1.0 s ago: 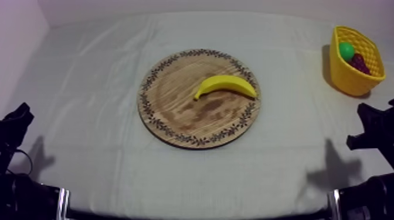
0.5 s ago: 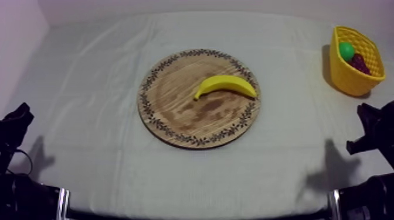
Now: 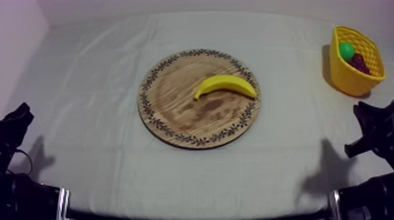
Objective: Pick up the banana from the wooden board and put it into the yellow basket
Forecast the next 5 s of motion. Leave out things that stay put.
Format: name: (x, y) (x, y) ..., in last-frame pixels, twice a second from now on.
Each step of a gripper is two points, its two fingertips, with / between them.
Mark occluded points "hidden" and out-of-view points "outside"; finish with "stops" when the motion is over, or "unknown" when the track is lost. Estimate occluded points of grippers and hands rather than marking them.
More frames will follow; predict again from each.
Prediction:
yellow banana: (225, 86) (225, 86) (225, 86) (225, 86) (225, 86) (225, 86) (225, 86) (225, 86) (225, 86) (226, 83) (252, 48)
robot's right gripper: (359, 115)/(364, 112) (376, 89)/(378, 88) (377, 11)/(379, 11) outside (276, 27)/(278, 24) (251, 53)/(263, 23) (230, 71)/(244, 40) (229, 89)/(242, 60) (232, 94)/(242, 71) (234, 91)/(238, 79) (261, 60)/(268, 48)

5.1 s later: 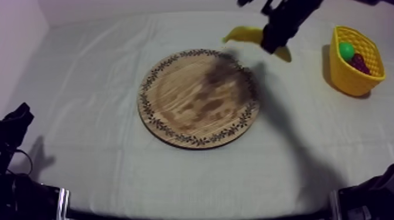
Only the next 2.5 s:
yellow banana: (259, 39) (333, 11) (359, 49) hidden hidden hidden
robot's right gripper: (272, 49)/(280, 39) (337, 17)/(349, 14) (372, 36)/(386, 38) (377, 24)/outside (393, 18)/outside (388, 59)/(389, 59)

